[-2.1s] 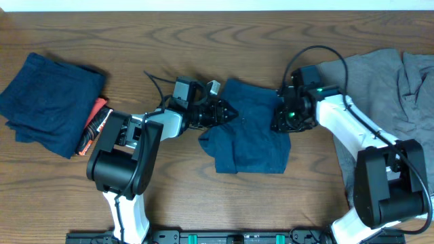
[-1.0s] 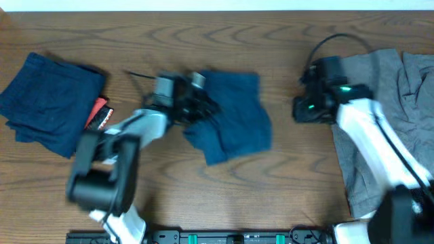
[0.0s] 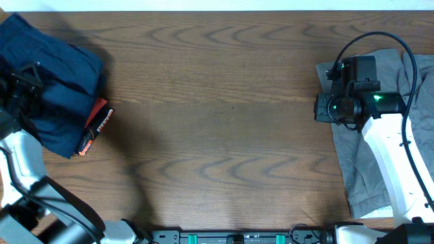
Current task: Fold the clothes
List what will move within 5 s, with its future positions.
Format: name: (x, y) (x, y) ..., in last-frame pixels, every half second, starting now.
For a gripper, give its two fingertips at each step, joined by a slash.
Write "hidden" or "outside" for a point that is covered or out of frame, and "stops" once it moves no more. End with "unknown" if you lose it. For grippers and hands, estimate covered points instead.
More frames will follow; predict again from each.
navy blue shorts: (52, 75) (52, 89) (52, 97) (52, 102) stops
robot's left gripper: (29, 66)/(30, 65) (26, 116)/(35, 91) outside outside/(6, 87) (18, 136)/(30, 105) (20, 132)/(37, 109) (8, 129)/(21, 110) (20, 132)/(34, 112) (15, 134)/(36, 104) (13, 128)/(35, 98) (46, 136)/(66, 107)
robot's right gripper: (316, 108)/(327, 109) (316, 109)/(327, 110) (315, 110)/(328, 111) (315, 111)/(328, 112) (315, 112)/(328, 113) (315, 112)/(328, 113) (315, 112)/(328, 113) (294, 112)/(306, 111) (277, 115)/(287, 112) (261, 116)/(269, 111) (182, 117)/(185, 108)

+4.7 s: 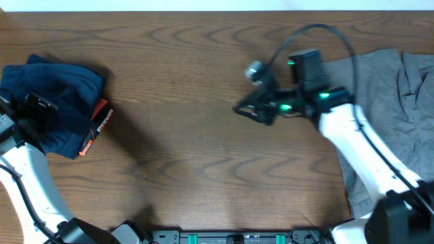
navy blue shorts: (50, 101) (50, 102) (50, 102) (52, 102) (54, 101) (54, 100) (55, 99) (118, 89) (211, 124) (223, 149) (216, 146)
robot's left gripper: (21, 133)/(42, 103) (49, 136)/(69, 108) (47, 136)/(68, 107) (12, 125)/(37, 96) (15, 84)/(39, 68) (20, 79)/(48, 66) (24, 84)/(34, 78) (145, 48)/(145, 48) (218, 97)/(231, 106) (205, 75)/(220, 86) (205, 71)/(220, 83)
robot's right gripper: (236, 110)/(239, 105) (165, 125)/(168, 108) (124, 142)/(127, 124) (183, 138)/(206, 132) (230, 109)/(260, 100) (237, 109)/(267, 100) (237, 109)/(268, 100) (264, 96)/(296, 95) (309, 100)/(345, 105) (259, 122)/(279, 110) (232, 141)/(243, 123)

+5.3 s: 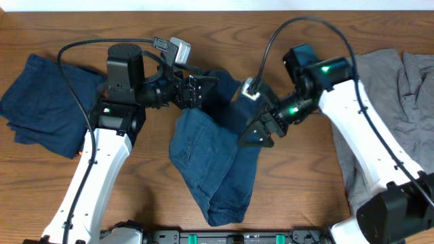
navy blue shorts: (216, 146) (216, 146) (218, 144) (223, 139) (228, 134) (236, 132) (237, 132) (237, 132) (228, 127) (217, 121) (205, 115)
robot's left gripper: (202, 70)/(218, 81) (201, 70)/(217, 80) (199, 67)/(216, 78) (153, 64)/(173, 66) (157, 75)/(177, 75) (182, 95)/(202, 98) (234, 124)/(256, 137) (248, 138)/(268, 155) (249, 145)/(266, 161) (251, 147)/(252, 148) (181, 114)/(182, 115)
robot's right gripper: (238, 144)/(247, 125) (225, 153)/(229, 125) (232, 130)/(232, 130) (264, 109)/(264, 109) (226, 147)/(231, 130) (263, 114)/(287, 101) (326, 98)/(358, 106) (325, 99)/(358, 107) (325, 99)/(358, 107) (325, 99)/(358, 107) (305, 101)/(334, 102)

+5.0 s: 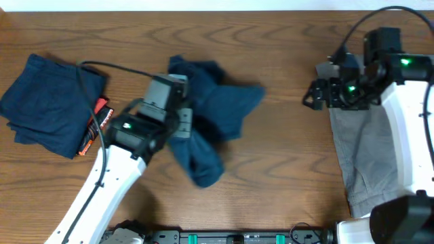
navy blue shorts: (205, 115) (196, 119) (186, 123) (199, 105) (252, 80) (264, 100) (264, 100) (264, 100) (264, 100) (264, 100) (260, 97)
robot's left gripper: (181, 114)/(182, 115) (173, 123)/(174, 123) (173, 123)/(174, 123) (184, 89)/(185, 89) (176, 97)/(184, 97) (164, 108)/(181, 107) (203, 141)/(219, 139) (227, 167)/(248, 164) (239, 185)/(261, 181) (242, 176)/(243, 176) (221, 172)/(222, 172)
robot's right gripper: (305, 101)/(334, 102) (237, 90)/(261, 89) (204, 83)/(223, 94) (247, 78)/(247, 78) (335, 72)/(335, 72) (349, 120)/(349, 120) (350, 117)/(350, 118) (350, 117)/(351, 117) (350, 116)/(351, 117) (350, 116)/(351, 117) (345, 123)/(346, 124)

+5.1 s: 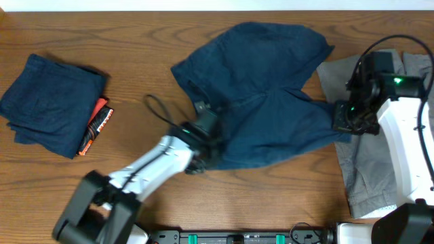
navy blue shorts: (259, 97) (237, 101) (239, 101) (235, 104) (225, 110) (231, 113) (214, 113) (200, 115) stops
robot's left gripper: (211, 166)/(212, 166) (165, 163)/(178, 154) (172, 174)/(196, 155) (184, 171)/(184, 170) (176, 166)/(176, 166) (162, 153)/(163, 152) (140, 124)/(141, 124) (128, 123)/(129, 121) (122, 121)/(125, 117) (122, 122)/(125, 118) (119, 125)/(127, 112)
robot's right gripper: (341, 127)/(341, 127) (304, 158)/(304, 158) (302, 152)/(303, 152) (306, 151)/(306, 151) (323, 129)/(323, 129) (321, 77)/(321, 77) (296, 45)/(298, 45) (261, 60)/(266, 59) (256, 89)/(259, 88) (244, 93)/(250, 91) (235, 58)/(244, 55)

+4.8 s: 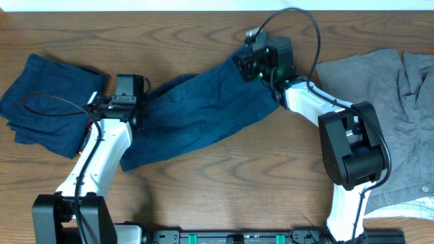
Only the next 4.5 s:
navy blue shorts: (202, 112) (199, 113) (199, 114) (209, 121) (227, 133) (237, 138) (237, 135) stops
robot's left gripper: (122, 122)/(125, 118) (113, 115)/(123, 96) (132, 115)/(143, 105) (148, 144)/(160, 135) (168, 170)/(183, 162) (162, 158)/(180, 151) (161, 157)/(180, 150) (149, 148)/(179, 136) (143, 159)/(172, 144) (156, 161)/(174, 152)
robot's right gripper: (234, 56)/(244, 52) (244, 81)/(255, 78) (252, 84)/(266, 80) (258, 108)/(270, 104) (306, 130)/(311, 129) (285, 108)/(297, 109) (273, 77)/(291, 77) (271, 87)/(295, 86) (285, 93)/(314, 93) (287, 96)/(315, 96)

